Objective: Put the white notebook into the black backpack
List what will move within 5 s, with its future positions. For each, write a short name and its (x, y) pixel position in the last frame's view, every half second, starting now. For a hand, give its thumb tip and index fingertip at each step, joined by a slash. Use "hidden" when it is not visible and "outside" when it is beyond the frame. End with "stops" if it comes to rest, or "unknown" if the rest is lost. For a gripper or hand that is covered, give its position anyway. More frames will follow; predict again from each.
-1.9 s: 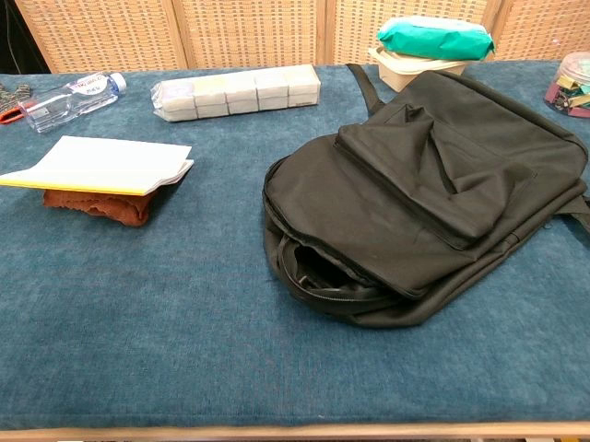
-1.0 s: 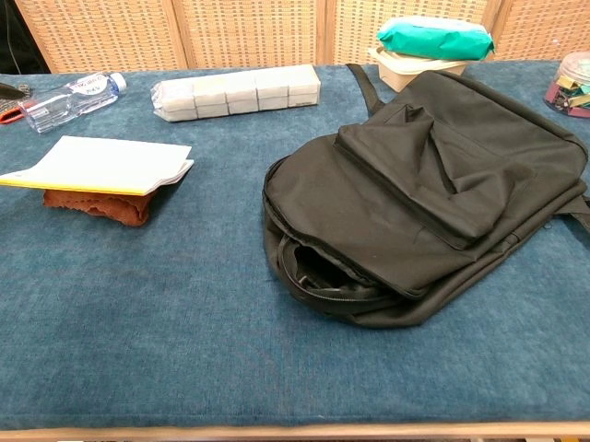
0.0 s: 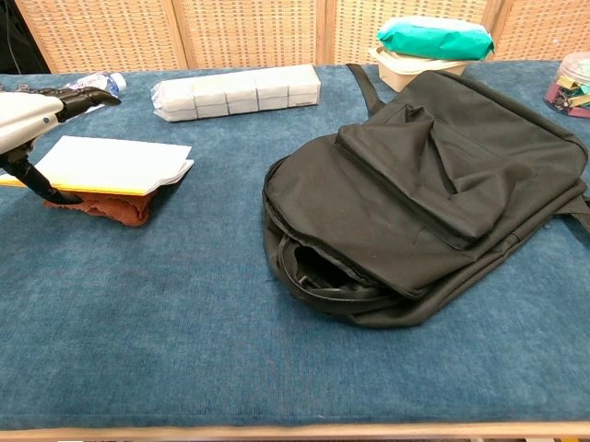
white notebook with yellow spine: (104, 166) (117, 161) (121, 161) (112, 143) (97, 96) (78, 72) (65, 52) (60, 48) (54, 44) stops
black backpack: (418, 198) (418, 198) (418, 198) (418, 198) (418, 198) (418, 198) (418, 198) (418, 199) (418, 198) (418, 210) (401, 220)
left robot hand: (83, 200)/(121, 102) (81, 185)/(122, 112) (88, 181)/(104, 165) (84, 141)/(89, 132) (82, 87)/(85, 74) (63, 60)/(65, 42) (41, 39)/(42, 20) (31, 36)/(32, 16) (21, 30)/(21, 10) (13, 31)/(13, 10) (5, 30)/(4, 8)
right robot hand: outside outside outside outside (509, 233)/(444, 108) (395, 265)/(337, 155) (356, 303)/(305, 206) (358, 295)/(315, 204) (367, 270)/(337, 221) (375, 249)/(363, 230) (337, 177)/(334, 158)

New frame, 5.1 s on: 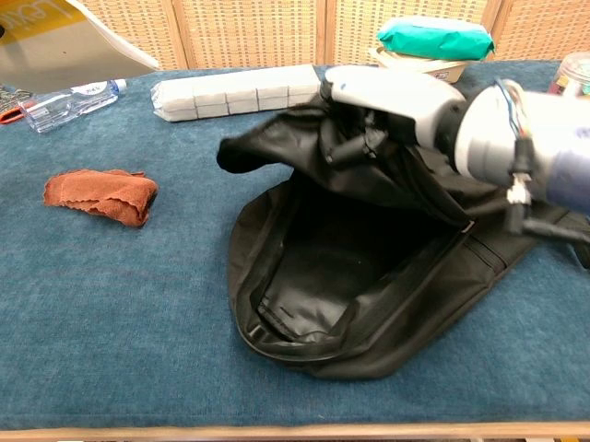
white notebook with yellow spine: (52, 41) (69, 39) (101, 51) (226, 140) (355, 227) (413, 239) (416, 226) (391, 222) (365, 223) (339, 228) (325, 235)
black backpack: (396, 222) (389, 203) (387, 183) (386, 187) (384, 180) (374, 185) (365, 190) (369, 193) (371, 191) stops
left robot hand: (4, 29)/(3, 7) outside (6, 37)/(14, 9) (129, 109)/(138, 97) (262, 188)/(286, 177) (350, 187)/(363, 186) (356, 194)/(365, 192) (345, 192)/(356, 188) (321, 188)/(342, 181) (279, 193)/(322, 172) (267, 209)/(345, 145)
right robot hand: (327, 160)/(325, 140) (325, 109)/(324, 91) (367, 67)/(365, 49) (366, 64)/(364, 44) (369, 49)/(365, 30) (366, 50)/(358, 31) (368, 27)/(357, 9) (379, 21)/(366, 6) (393, 9)/(381, 0) (405, 3)/(394, 0) (417, 0)/(406, 0)

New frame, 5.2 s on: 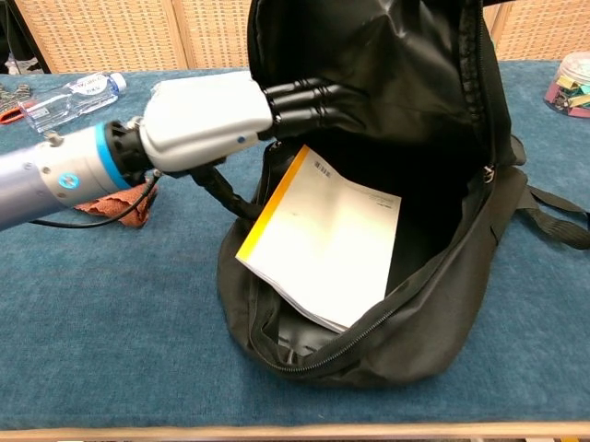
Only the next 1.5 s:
white notebook with yellow spine: (323, 238) (326, 246) (326, 255) hidden
black backpack: (376, 189) (375, 199) (375, 226) (371, 241)
left robot hand: (269, 218)/(365, 129) (189, 149)/(236, 38) outside outside
right robot hand: (422, 0)/(411, 0) (421, 26)/(412, 13) (400, 101)/(360, 40) (462, 131)/(402, 23)

